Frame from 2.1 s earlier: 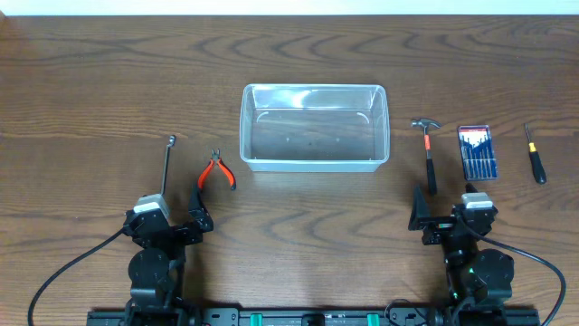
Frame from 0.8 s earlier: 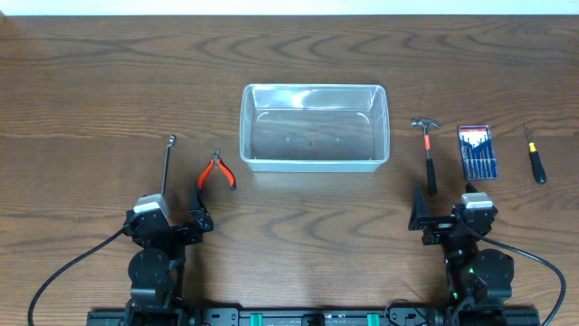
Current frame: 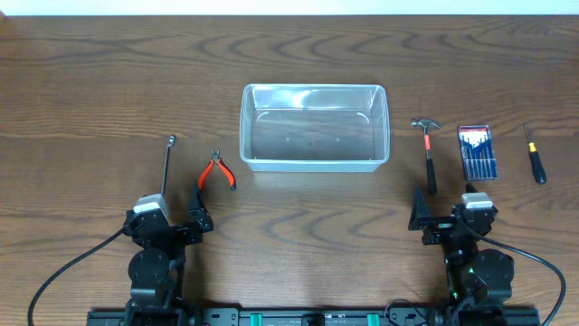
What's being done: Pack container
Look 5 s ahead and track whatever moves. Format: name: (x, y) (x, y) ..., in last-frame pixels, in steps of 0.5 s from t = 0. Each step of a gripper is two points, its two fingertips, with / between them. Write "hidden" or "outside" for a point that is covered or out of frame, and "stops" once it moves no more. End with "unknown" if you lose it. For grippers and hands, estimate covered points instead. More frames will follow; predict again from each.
robot's right gripper: (416, 188)/(464, 184) (418, 187)/(466, 184) (411, 187)/(459, 180) (452, 158)/(511, 148) (469, 138)/(526, 120) (533, 131)/outside (552, 99)/outside (552, 115)/outside (548, 109)/outside (523, 141)/(568, 140) (524, 151)/(568, 151)

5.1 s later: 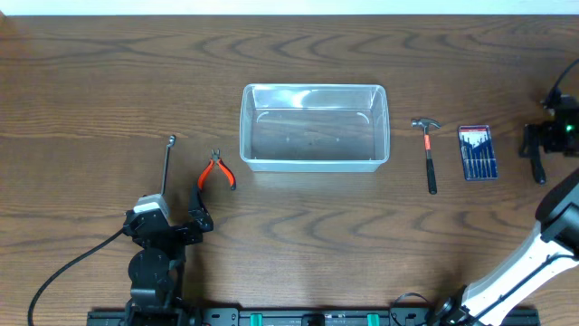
robot's right gripper: (521, 154)/(564, 154) (510, 169)/(550, 171) (516, 171)/(557, 172) (520, 170)/(562, 171) (521, 169)/(563, 169) (518, 171)/(559, 171) (521, 169)/(556, 168) (529, 169)/(548, 168) (533, 169)/(545, 169) stops

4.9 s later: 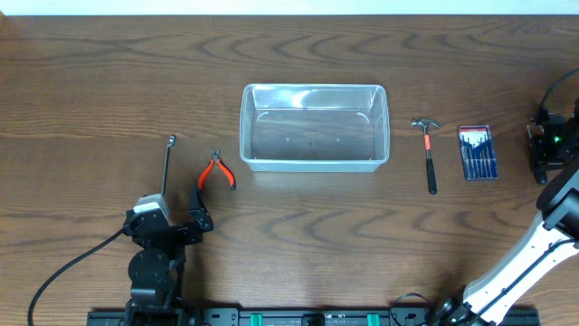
black and yellow screwdriver: (537, 158) (536, 154) (531, 129) (513, 85) (463, 56) (399, 50) (329, 78) (313, 107) (313, 122) (312, 129) (311, 137)
robot's right gripper: (536, 169)/(543, 169) (536, 168)/(543, 168) (535, 134)/(541, 133) (517, 95)/(522, 94) (474, 61)/(479, 59) (390, 58)/(394, 54) (332, 87)/(334, 82) (323, 113)/(324, 108) (322, 127)/(323, 123) (319, 140)/(321, 136) (317, 139)/(319, 135)

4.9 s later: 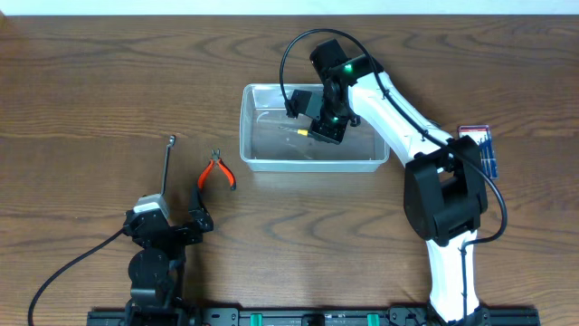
robot's right gripper: (317, 138)/(319, 134) (318, 147)/(319, 144) (316, 154)/(322, 137) (307, 124)/(322, 91) (360, 60)/(398, 26) (440, 31)/(497, 18) (437, 96)/(488, 88) (427, 120)/(472, 117) (416, 127)/(458, 127) (409, 141)/(449, 143) (407, 138)/(446, 140)

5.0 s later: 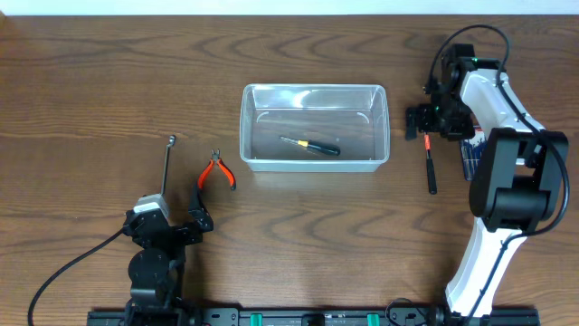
robot's right gripper: (407, 138)/(446, 140) (403, 141)/(442, 141) (404, 142)/(444, 141) (400, 141)/(439, 141) (400, 140)/(439, 140) (406, 141)/(432, 141) (413, 142)/(432, 141) (416, 142)/(429, 141) (420, 142)/(431, 141) (425, 142)/(435, 142) (430, 142)/(431, 142)

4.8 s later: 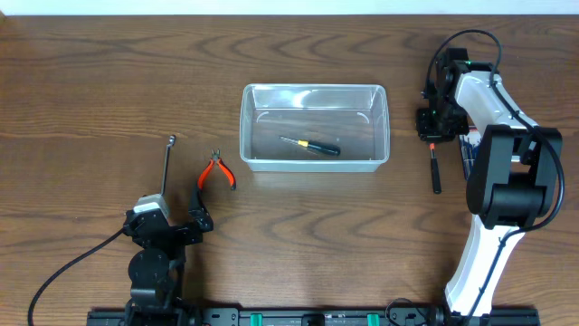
small claw hammer with orange and black handle: (432, 152) (432, 152) (432, 139) (436, 101) (386, 90) (340, 87) (325, 103) (322, 114) (323, 128) (322, 140) (322, 145)
robot's right gripper: (429, 142)/(431, 142) (430, 141)/(431, 141) (430, 126)/(431, 126) (429, 86)/(430, 86) (387, 54)/(389, 53) (321, 82)/(321, 81) (308, 97)/(308, 96) (307, 111)/(307, 109) (309, 128)/(309, 127) (309, 138)/(309, 137) (310, 142)/(310, 141)

